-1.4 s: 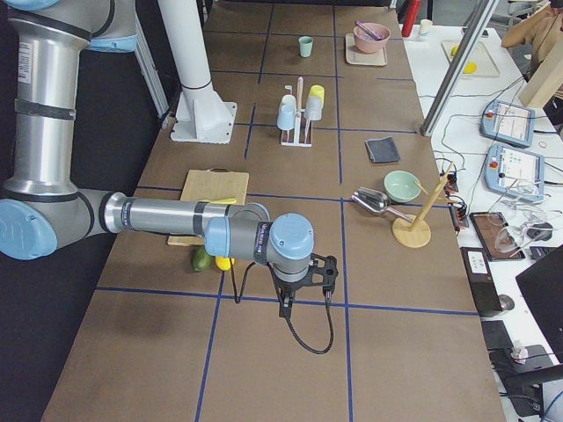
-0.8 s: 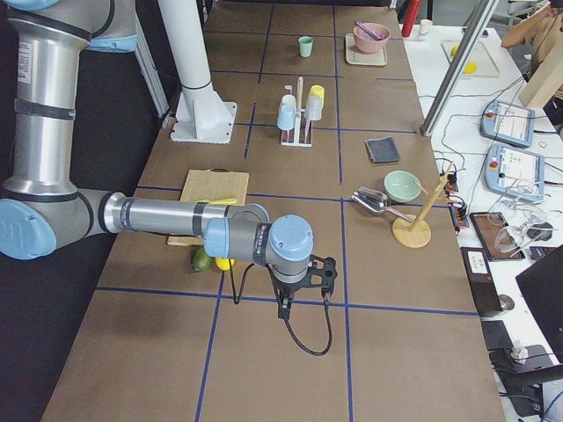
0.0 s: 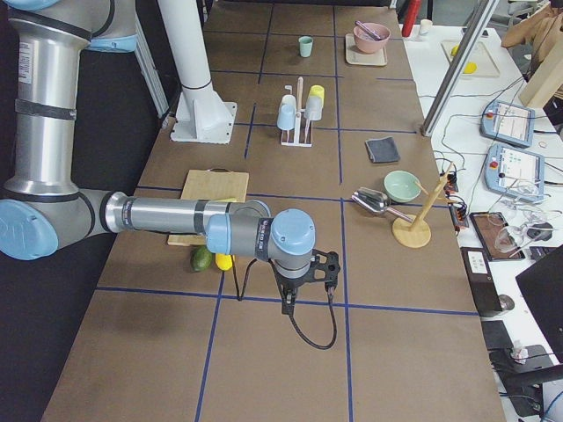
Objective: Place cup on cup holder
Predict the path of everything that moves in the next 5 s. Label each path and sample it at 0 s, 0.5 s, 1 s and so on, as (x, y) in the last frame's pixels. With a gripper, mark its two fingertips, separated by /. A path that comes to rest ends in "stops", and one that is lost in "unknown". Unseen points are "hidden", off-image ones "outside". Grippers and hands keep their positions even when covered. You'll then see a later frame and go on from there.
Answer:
robot's left gripper: outside outside outside (333, 3)/(330, 11) (329, 26)/(325, 34) (322, 43)/(318, 51) (319, 46)/(314, 54) (317, 46)/(311, 54) (314, 45)/(309, 53) (310, 45)/(306, 53) (305, 47)/(302, 55)
robot's right gripper: (298, 272)/(295, 304) (312, 258)/(315, 288) (308, 225)/(318, 247) (310, 200)/(323, 217) (307, 203)/(322, 219) (306, 209)/(322, 225) (302, 213)/(321, 229) (297, 217)/(316, 232) (292, 223)/(311, 238) (288, 226)/(308, 240) (286, 227)/(306, 241)

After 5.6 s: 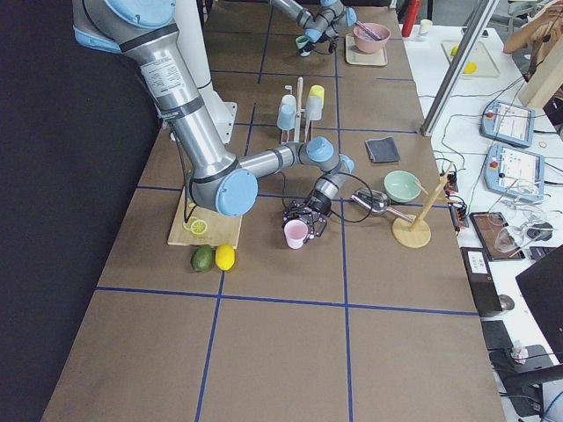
pink cup: (296, 234) (298, 229) (301, 225) (307, 210) (317, 183) (327, 157) hidden hidden hidden (320, 98) (319, 99)
mint green cup: (304, 46) (306, 42) (308, 39) (314, 38) (325, 40) (336, 42) (335, 43) (326, 44) (315, 44) (294, 49) (292, 59)
robot's left gripper: (302, 46)/(299, 54) (301, 46)/(299, 52) (305, 41)/(301, 46) (316, 40)/(310, 44) (331, 45)/(322, 47) (342, 49)/(332, 51) (348, 45)/(336, 48) (346, 43)/(333, 47) (324, 48)/(310, 52) (302, 52)/(288, 56) (298, 64)/(284, 68)
robot's right gripper: (282, 230)/(302, 243) (282, 231)/(301, 244) (285, 232)/(300, 242) (305, 210)/(321, 217) (319, 177)/(334, 184) (324, 146)/(338, 154) (324, 128)/(339, 135) (325, 112)/(340, 118) (324, 101)/(338, 107) (315, 94)/(329, 101) (312, 93)/(327, 99)

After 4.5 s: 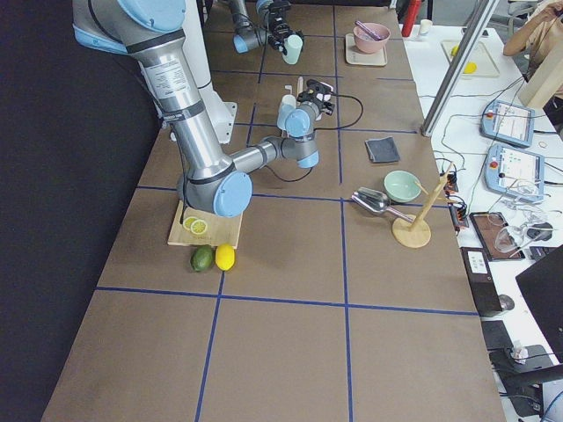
pink cup: (320, 98) (319, 99) (317, 100) (316, 101) (316, 102) (316, 102) (315, 110) (314, 116) stops
mint green cup: (293, 49) (292, 60) (292, 70) (291, 77) (291, 79) (290, 78) (288, 86) (286, 93) stops
robot's left gripper: (302, 53)/(288, 56) (298, 64)/(284, 69) (299, 74)/(286, 79) (300, 81)/(287, 85) (299, 82)/(286, 87) (300, 79)/(283, 85) (301, 77)/(282, 83) (315, 64)/(296, 72) (333, 54)/(317, 64) (343, 51)/(328, 61) (348, 36)/(334, 45)
robot's right gripper: (315, 94)/(329, 101) (312, 93)/(327, 99) (311, 94)/(325, 100) (309, 96)/(323, 101) (309, 96)/(323, 102) (309, 97)/(323, 102) (309, 98)/(323, 104) (306, 98)/(325, 106) (310, 93)/(330, 101) (324, 100)/(344, 113) (339, 166)/(352, 191)

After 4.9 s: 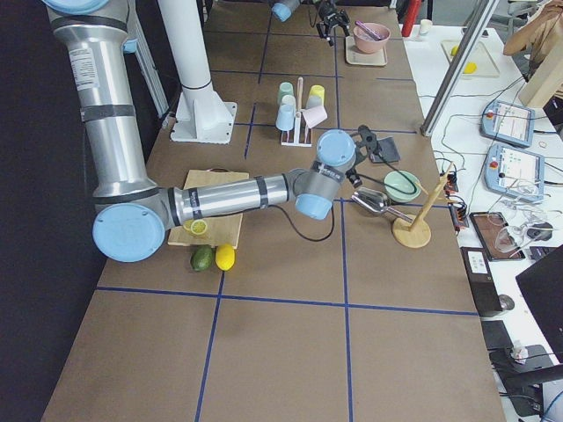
robot's left gripper: (348, 39)/(333, 48) (346, 10)/(339, 19) (328, 6)/(325, 15) (319, 1)/(318, 8) outside/(316, 3) outside outside outside outside outside outside
robot's right gripper: (339, 156)/(354, 178) (336, 231)/(339, 262) (324, 263)/(321, 293) (309, 249)/(302, 278) (296, 268)/(288, 298) (289, 281)/(282, 312) (290, 285)/(286, 318) (297, 282)/(294, 315) (304, 289)/(304, 322) (308, 289)/(306, 321) (308, 281)/(305, 314)

